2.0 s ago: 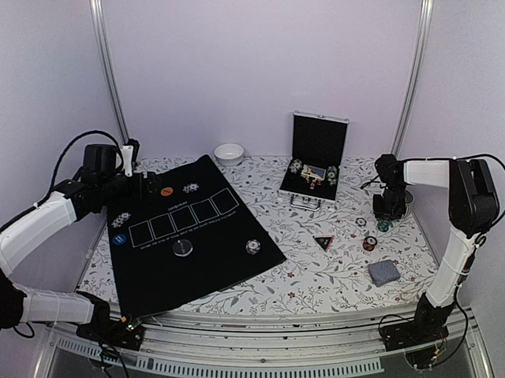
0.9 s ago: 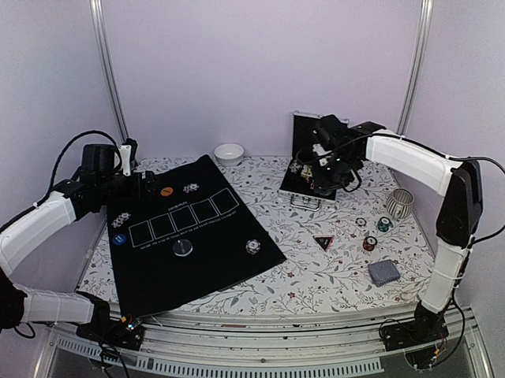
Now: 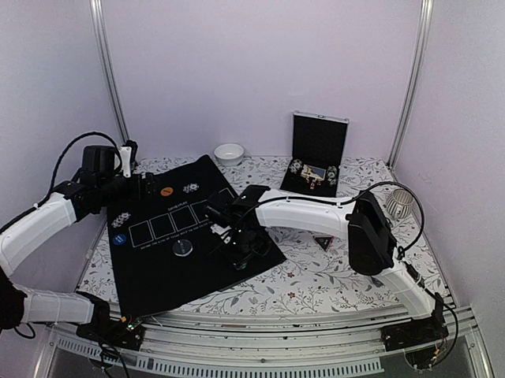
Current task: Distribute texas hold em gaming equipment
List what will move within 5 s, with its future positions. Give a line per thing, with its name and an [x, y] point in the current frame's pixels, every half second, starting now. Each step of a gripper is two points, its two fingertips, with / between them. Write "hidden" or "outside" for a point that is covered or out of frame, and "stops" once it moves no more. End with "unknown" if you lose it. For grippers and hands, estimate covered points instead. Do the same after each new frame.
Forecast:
robot's right gripper: [233, 266]/[242, 259] [238, 268]/[247, 260] [237, 269]/[249, 258] [223, 272]/[245, 254] [266, 211]/[295, 196] [363, 215]/[385, 213] [376, 215]/[395, 215] [378, 221]/[392, 222] [378, 222]/[391, 222] [381, 222]/[390, 222] [383, 217]/[393, 218]

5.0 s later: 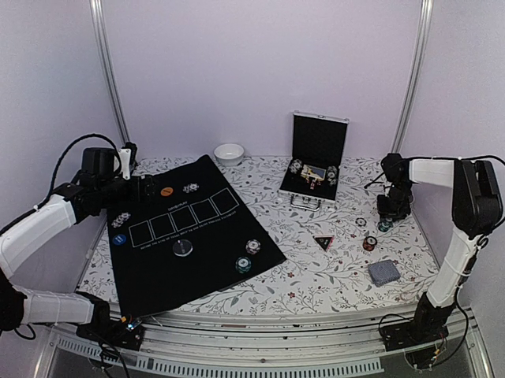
green poker chip stack: [387, 218] [329, 195] hidden hidden hidden hidden hidden [146, 226] [131, 245] [122, 256] [123, 255]
robot's left gripper: [131, 183]/[158, 185] [139, 184]/[163, 184] [200, 208]/[208, 204] [220, 228]/[225, 222] [228, 228]/[230, 225] [232, 225]/[232, 224] [223, 224]/[225, 223] [145, 222]/[147, 219] [118, 244]/[119, 240] [119, 255]/[120, 252] [114, 264]/[117, 250]
robot's right gripper: [383, 219]/[393, 220] [330, 195]/[341, 191] [231, 231]/[239, 221] [221, 233]/[228, 222] [225, 234]/[232, 223] [228, 231]/[235, 219] [221, 234]/[241, 206] [244, 224]/[267, 197] [255, 227]/[277, 201] stops

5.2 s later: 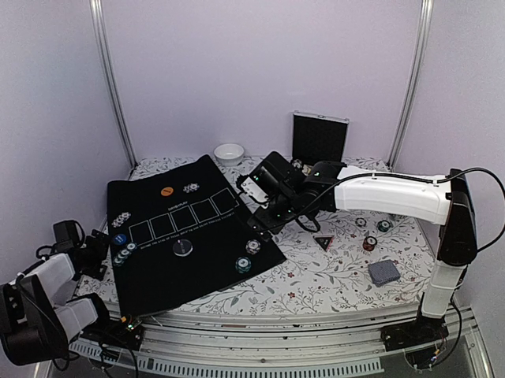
robot's left gripper: [106, 266]/[112, 239] [100, 232]/[119, 213] [135, 228]/[137, 226] [139, 239]/[139, 239] [131, 244]/[131, 244] [127, 248]/[127, 248] [116, 228]/[123, 223] [99, 205]/[121, 190] stops
robot's right gripper: [255, 226]/[278, 200] [255, 223]/[278, 197] [254, 220]/[277, 193] [254, 220]/[277, 194] [256, 221]/[279, 194] [260, 220]/[284, 194] [282, 201]/[310, 184] [359, 207]/[385, 206] [377, 217]/[397, 222] [377, 223]/[394, 228] [377, 223]/[392, 226]

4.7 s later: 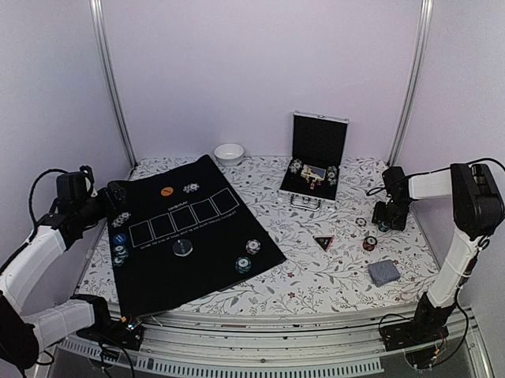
green poker chip stack: [383, 226] [383, 226] [382, 224] [365, 198] hidden hidden hidden hidden [159, 191] [164, 196] [166, 197]
robot's left gripper: [101, 205]/[124, 191] [101, 205]/[124, 191] [101, 205]/[124, 191] [109, 201]/[128, 190] [182, 201]/[193, 195] [216, 227]/[221, 220] [224, 229]/[226, 225] [220, 222]/[221, 221] [159, 188]/[160, 186] [162, 194]/[163, 192] [160, 198]/[164, 192]
robot's right gripper: [377, 223]/[393, 227] [378, 223]/[389, 226] [379, 225]/[389, 226] [353, 195]/[364, 194] [238, 215]/[247, 205] [218, 233]/[224, 221] [218, 233]/[224, 222] [217, 234]/[233, 210] [238, 216]/[262, 189] [242, 218]/[266, 192] [242, 218]/[266, 192]

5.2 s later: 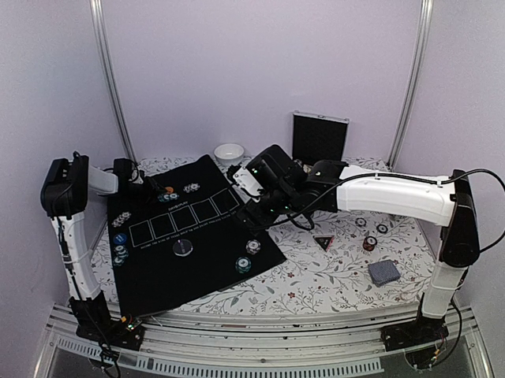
red poker chip stack: [370, 241] [370, 241] [370, 241] [370, 241] [370, 241] [369, 241] [323, 240] [277, 238] [268, 244] [268, 252] [268, 257]
robot's left gripper: [159, 198]/[164, 191] [144, 201]/[160, 187] [134, 151]/[159, 141] [117, 149]/[145, 140] [130, 165]/[156, 158] [129, 165]/[154, 158] stops
robot's right gripper: [241, 219]/[265, 193] [242, 220]/[266, 193] [287, 192]/[316, 177] [351, 219]/[379, 218] [365, 244]/[384, 244] [368, 243]/[379, 243] [366, 232]/[377, 232] [275, 228]/[285, 222] [261, 260]/[270, 252] [265, 262]/[274, 253] [258, 263]/[278, 245]

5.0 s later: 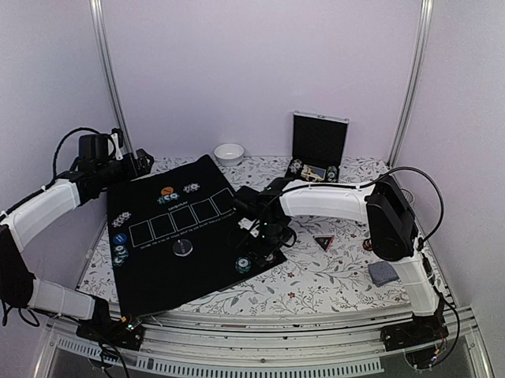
red poker chip stack: [370, 244] [370, 244] [370, 244] [370, 244] [369, 243] [369, 236] [283, 220] hidden hidden hidden hidden
robot's left gripper: [129, 169]/[153, 160] [129, 169]/[152, 160] [129, 169]/[152, 160] [128, 169]/[151, 160] [128, 169]/[151, 160] [128, 169]/[151, 159] [179, 175]/[193, 171] [225, 229]/[230, 223] [233, 233]/[235, 227] stops
robot's right gripper: [258, 263]/[278, 245] [317, 204]/[345, 196] [360, 240]/[387, 240] [363, 241]/[379, 241] [365, 243]/[375, 243] [363, 236]/[374, 235] [275, 217]/[286, 211] [234, 235]/[243, 224] [232, 239]/[240, 228] [228, 236]/[236, 226] [226, 238]/[241, 218]

